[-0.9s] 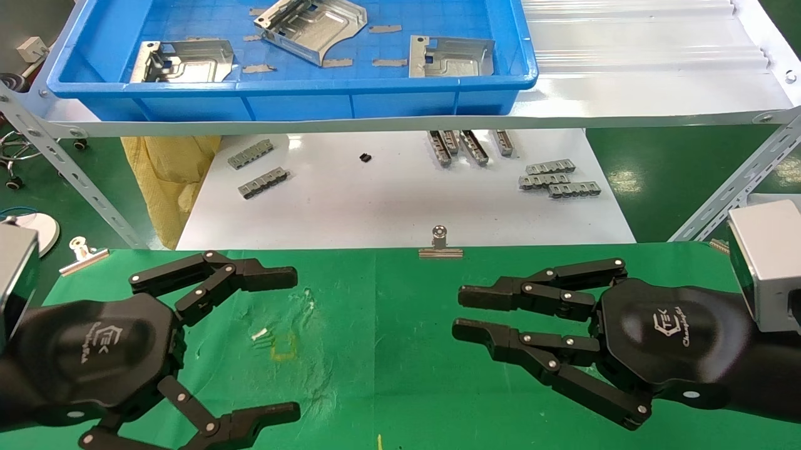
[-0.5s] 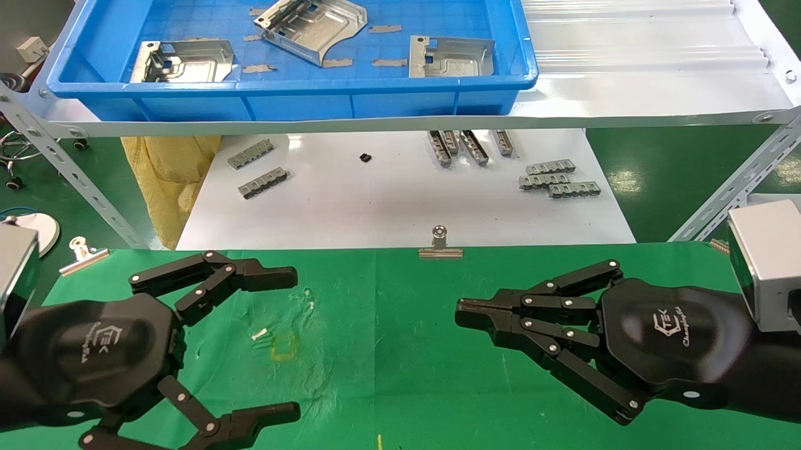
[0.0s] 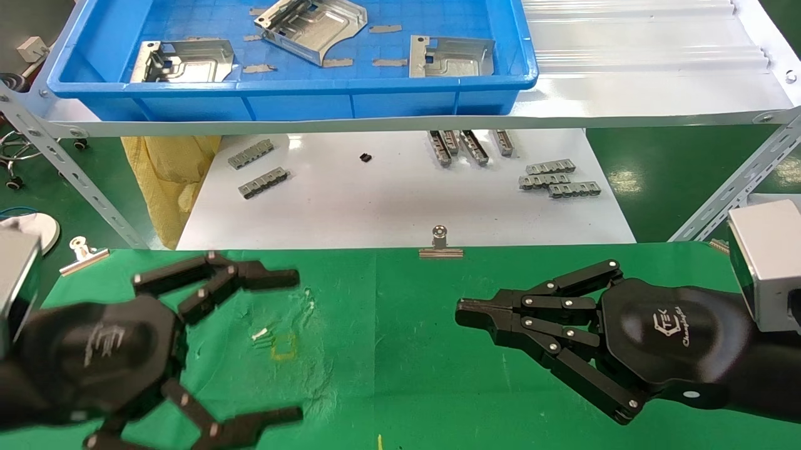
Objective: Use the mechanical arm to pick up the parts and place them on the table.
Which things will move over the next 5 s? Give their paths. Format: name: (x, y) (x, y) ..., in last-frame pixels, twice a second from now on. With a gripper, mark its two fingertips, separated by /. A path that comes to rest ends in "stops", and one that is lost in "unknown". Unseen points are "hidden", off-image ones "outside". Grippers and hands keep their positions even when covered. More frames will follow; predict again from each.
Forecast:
stamped silver metal bracket: (313, 25) (313, 25) (313, 25) (313, 25) (313, 25) (318, 24) (308, 1) (320, 0) (321, 145) (314, 253) (294, 306)
robot's left gripper: (301, 333)/(293, 231) (335, 30)/outside outside (315, 5)/outside (310, 4)/outside outside outside outside (354, 53)/(350, 43) (312, 250)/(312, 241) (291, 301)/(292, 293)
robot's right gripper: (457, 313)/(458, 307) (457, 313)/(458, 307) (457, 313)/(458, 307) (457, 323)/(460, 297) (462, 351)/(469, 276) (474, 375)/(481, 261) (478, 381)/(485, 258) stops

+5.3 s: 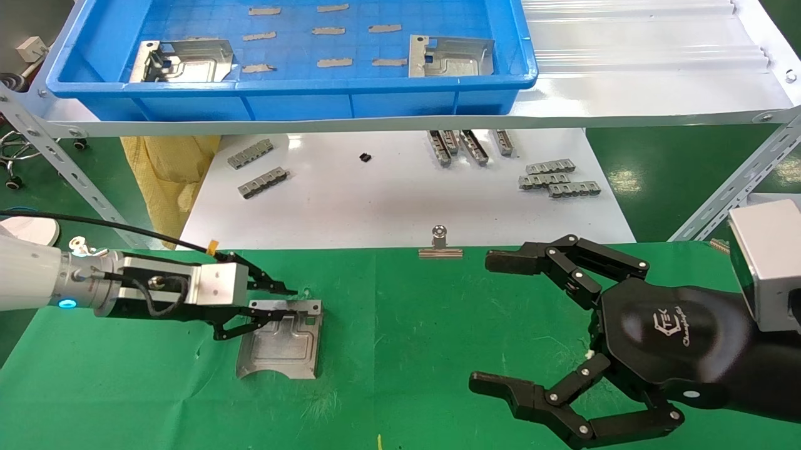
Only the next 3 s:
robot's left gripper: (292, 302)/(293, 292) (306, 296)/(304, 269) (304, 300)/(299, 251) (303, 292)/(293, 234) (300, 293)/(287, 228) (296, 320)/(285, 241) (293, 394)/(291, 286)

